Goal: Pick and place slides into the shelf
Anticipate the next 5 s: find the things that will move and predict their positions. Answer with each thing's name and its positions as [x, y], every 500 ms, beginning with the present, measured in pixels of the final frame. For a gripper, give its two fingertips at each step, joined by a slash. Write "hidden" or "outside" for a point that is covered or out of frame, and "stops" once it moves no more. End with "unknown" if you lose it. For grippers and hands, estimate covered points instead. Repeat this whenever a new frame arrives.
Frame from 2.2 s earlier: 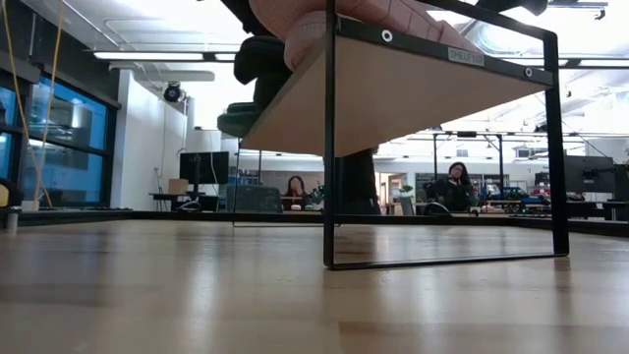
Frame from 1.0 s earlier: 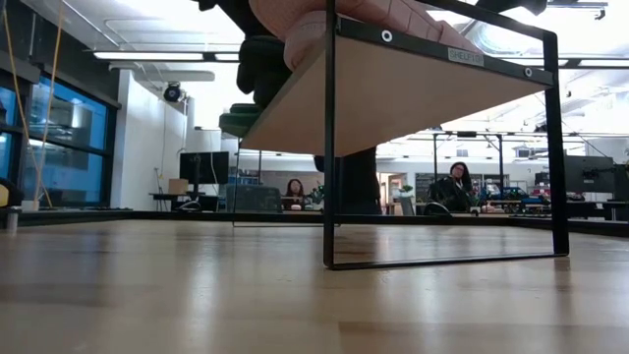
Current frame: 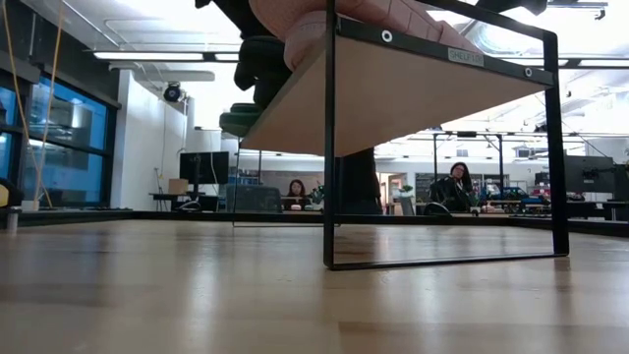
robot's left gripper: [308, 89]/[322, 81] [302, 75]/[316, 68] [296, 31]/[307, 21] outside outside outside outside outside [170, 1]/[170, 1] [182, 19]/[182, 19] [182, 29]/[182, 29]
robot's right gripper: [475, 16]/[476, 21] [476, 18]/[477, 23] [481, 16]/[481, 21] outside outside outside outside outside outside outside outside

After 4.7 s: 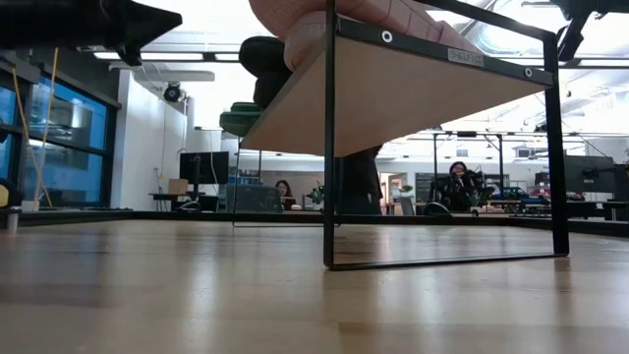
robot's left gripper: [183, 21]/[183, 21] [180, 33]/[180, 33] [166, 34]/[166, 34] [165, 58]/[165, 58] [163, 84]/[163, 84] stops

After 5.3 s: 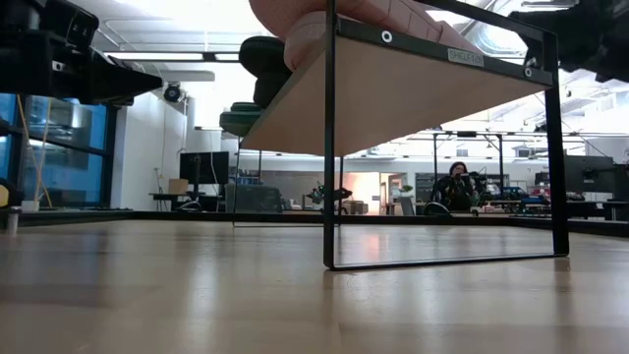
robot's right gripper: [510, 15]/[510, 15] [507, 48]/[507, 48] [507, 71]/[507, 71] stops

